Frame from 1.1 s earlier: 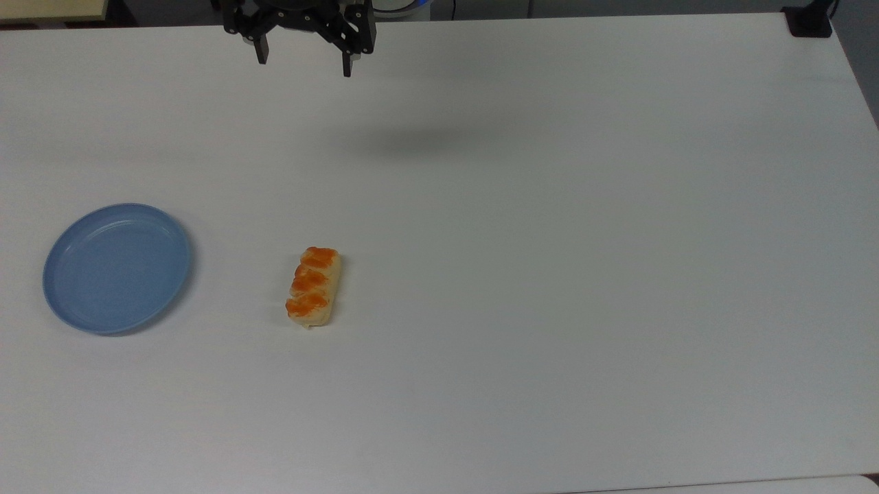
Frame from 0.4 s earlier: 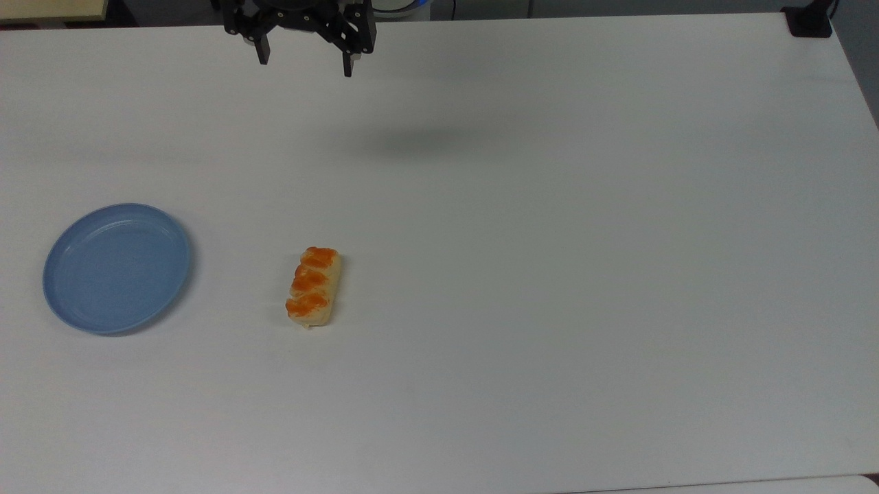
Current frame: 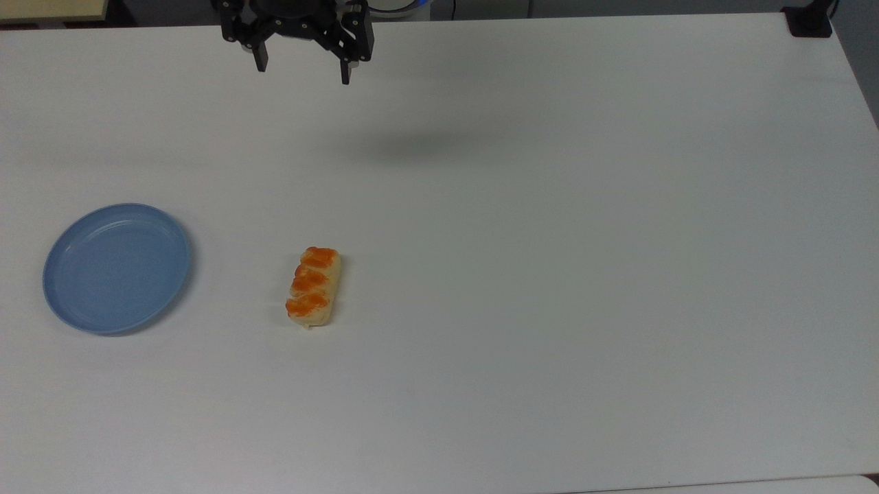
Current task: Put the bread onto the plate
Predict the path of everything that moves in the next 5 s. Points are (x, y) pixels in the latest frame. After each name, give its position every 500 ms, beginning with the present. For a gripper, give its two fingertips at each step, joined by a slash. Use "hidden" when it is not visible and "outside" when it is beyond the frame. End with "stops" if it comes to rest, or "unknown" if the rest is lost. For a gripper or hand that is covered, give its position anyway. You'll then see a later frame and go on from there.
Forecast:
golden bread roll: (313, 287) (313, 287) (313, 287) (313, 287) (313, 287) (313, 287) (307, 288) (297, 290) (199, 265) (116, 259) (118, 270)
gripper: (266, 66)/(342, 77) (228, 101)/(300, 116) (200, 156)/(268, 174) (208, 225)/(271, 242) (222, 250)/(281, 268) (266, 260)/(324, 277) (294, 274)/(350, 290) (303, 285)/(325, 291) (193, 257)/(219, 261) (102, 253)/(132, 253) (97, 268)/(146, 268)

